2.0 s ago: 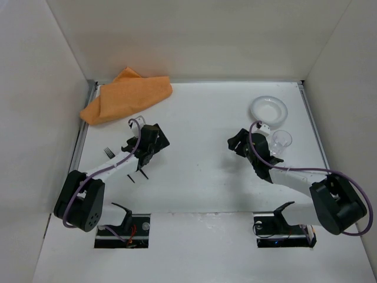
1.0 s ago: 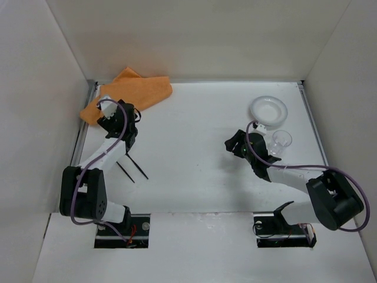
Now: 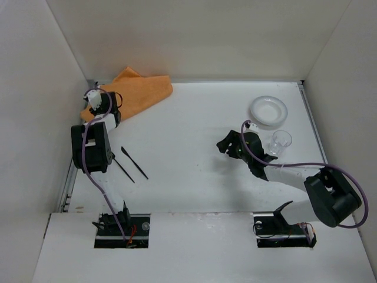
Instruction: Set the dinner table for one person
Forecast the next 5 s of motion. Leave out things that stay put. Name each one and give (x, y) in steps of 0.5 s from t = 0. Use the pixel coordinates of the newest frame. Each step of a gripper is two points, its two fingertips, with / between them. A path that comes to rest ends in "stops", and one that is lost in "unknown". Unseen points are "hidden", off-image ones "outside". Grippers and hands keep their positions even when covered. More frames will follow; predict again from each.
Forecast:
orange cloth placemat: (128, 96) (143, 94) (173, 107) (180, 112) stops
robot's left gripper: (103, 119)/(106, 116) (140, 115)/(142, 114) (198, 121)/(202, 120) (171, 127)/(181, 118) (164, 130)/(170, 120) (161, 129)/(166, 122) (159, 125)/(163, 119) (159, 127)/(164, 120) (159, 125)/(162, 122) (161, 123)/(162, 121) (163, 117)/(164, 115)
robot's right gripper: (218, 144)/(227, 147) (218, 144)/(227, 147) (225, 138)/(234, 142) (229, 139)/(231, 140) (225, 140)/(232, 143) (221, 142)/(229, 145) (219, 143)/(227, 146) (219, 143)/(227, 146) (219, 143)/(228, 146) (203, 148)/(214, 152) (188, 146)/(194, 153)

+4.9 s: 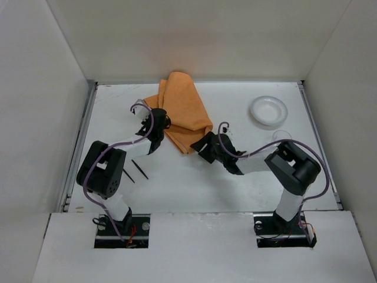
orange cloth placemat: (181, 113) (180, 109) (179, 103) (180, 89) (184, 120) (187, 140) (186, 147) (186, 144) (184, 130) stops
robot's left gripper: (163, 117)/(164, 115) (161, 116)/(162, 115) (159, 114)/(161, 113) (141, 54)/(142, 53) (125, 120)/(125, 119) (121, 133)/(121, 132) (121, 146)/(122, 144) (126, 150)/(127, 148) (134, 150)/(135, 148) (136, 149)/(137, 147) (134, 144)/(135, 143)
robot's right gripper: (191, 146)/(199, 153) (184, 149)/(187, 153) (198, 144)/(198, 144) (227, 54)/(227, 54) (218, 148)/(218, 148) (217, 170)/(221, 168) (224, 167)/(239, 167) (222, 163)/(228, 165) (226, 116)/(234, 120) (212, 148)/(221, 153) (207, 156)/(216, 164)

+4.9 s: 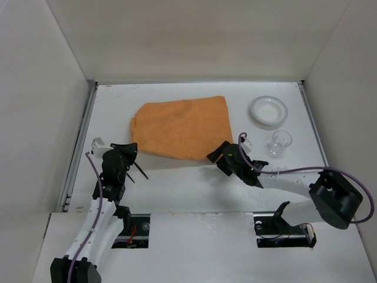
orange cloth placemat: (183, 128) (181, 126) (176, 115) (180, 75) (178, 114) (178, 98) (182, 106) (186, 129) (194, 133) (195, 136) (196, 137)
robot's left gripper: (134, 144)/(135, 143) (133, 145)/(133, 144) (130, 127)/(130, 126) (111, 75)/(111, 73) (126, 143)/(126, 142) (125, 90)/(125, 88) (132, 121)/(132, 120) (136, 147)/(137, 146) (145, 155)/(146, 153) (144, 150)/(148, 146) (160, 158)/(165, 156)
robot's right gripper: (208, 156)/(217, 164) (210, 145)/(218, 154) (210, 106)/(210, 106) (217, 58)/(217, 58) (207, 154)/(207, 154) (207, 70)/(207, 70) (209, 120)/(209, 120) (216, 149)/(216, 149) (229, 155)/(232, 156) (236, 147)/(240, 148) (234, 163)/(234, 163)

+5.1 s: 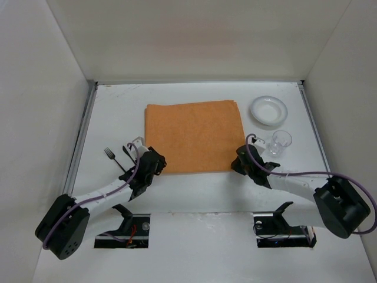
white plate: (269, 110) (269, 110) (269, 110) (268, 109) (270, 100) (269, 92) (199, 125) (193, 134) stops
robot's left gripper: (159, 160)/(163, 157) (165, 141)/(172, 139) (167, 141)/(176, 140) (171, 142)/(179, 141) (170, 141)/(178, 140) (168, 143)/(176, 141) (154, 140)/(163, 137) stops
robot's right gripper: (233, 163)/(235, 165) (253, 114)/(253, 114) (293, 107)/(297, 113) (283, 115)/(287, 121) (281, 111)/(281, 111) (286, 92)/(286, 93) (210, 122)/(210, 122) (205, 134)/(206, 134) (208, 133)/(215, 138) (265, 120)/(268, 122) (288, 138)/(294, 142)

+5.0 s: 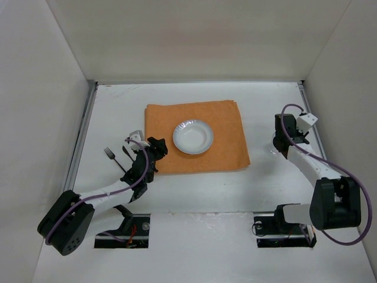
clear plastic cup: (280, 143) (278, 142) (246, 113) (225, 109) (222, 113) stops
black knife: (135, 163) (135, 163) (135, 163) (135, 163) (135, 163) (135, 163) (135, 163) (135, 163) (135, 163) (157, 144) (203, 137)
robot's left gripper: (154, 142)/(163, 139) (154, 143)/(163, 139) (155, 144)/(163, 141) (153, 144)/(162, 140) (153, 144)/(161, 140) (139, 145)/(145, 141) (128, 165)/(134, 161) (132, 168)/(138, 165) (135, 165)/(137, 164) (141, 142)/(143, 141) (213, 138)/(216, 138)
robot's right gripper: (288, 138)/(294, 142) (289, 143)/(289, 143) (261, 111)/(261, 111) (232, 107)/(232, 107) (230, 109)/(235, 111) (237, 110)/(243, 112) (220, 141)/(220, 141) (215, 139)/(216, 139) (223, 133)/(225, 133) (235, 130)/(242, 133) (248, 127)/(255, 132)

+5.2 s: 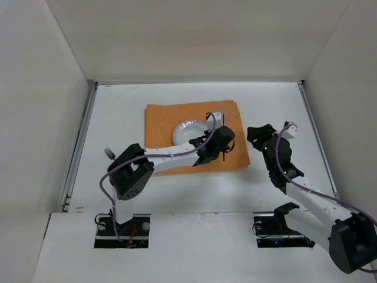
black knife: (224, 138) (224, 144) stops
black fork: (120, 165) (120, 165) (120, 165) (120, 165) hidden (120, 165) (121, 165) hidden hidden hidden (163, 150)
robot's left gripper: (222, 141)/(225, 141) (223, 146)/(225, 146) (221, 149)/(227, 148) (187, 137)/(196, 135) (118, 173)/(124, 167) (118, 171)/(124, 166) (121, 168)/(123, 166) (132, 147)/(134, 146) (164, 142)/(166, 142) (164, 147)/(166, 147) (162, 151)/(164, 151)
robot's right gripper: (249, 127)/(257, 132) (249, 129)/(256, 134) (248, 129)/(255, 134) (249, 133)/(250, 134) (243, 136)/(245, 137) (239, 137)/(241, 138) stops

